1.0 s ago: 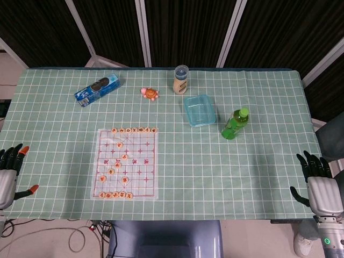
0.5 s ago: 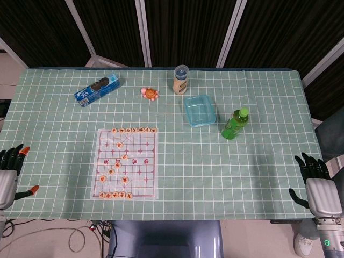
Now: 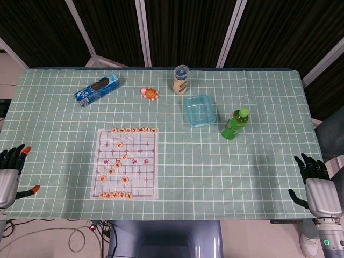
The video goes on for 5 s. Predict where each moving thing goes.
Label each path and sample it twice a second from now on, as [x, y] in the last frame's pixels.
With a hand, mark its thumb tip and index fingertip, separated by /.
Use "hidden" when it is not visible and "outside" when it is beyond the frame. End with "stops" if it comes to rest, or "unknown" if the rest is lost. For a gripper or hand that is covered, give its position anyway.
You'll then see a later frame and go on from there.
left robot hand: [39, 186]/[30, 147] [42, 174]/[33, 135] [56, 147]/[50, 108] [81, 131]/[81, 109] [97, 131]/[96, 116] [104, 133]/[104, 120] [110, 134]/[110, 123] [113, 135]/[113, 125] [113, 135]/[114, 126] [113, 132]/[114, 124] [117, 131]/[118, 123]

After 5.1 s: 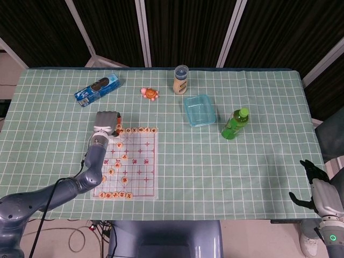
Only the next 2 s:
left robot hand: [118, 131]/[119, 123] [120, 133]/[121, 125] [120, 134]/[121, 125] [120, 134]/[121, 117] [118, 130]/[118, 103]

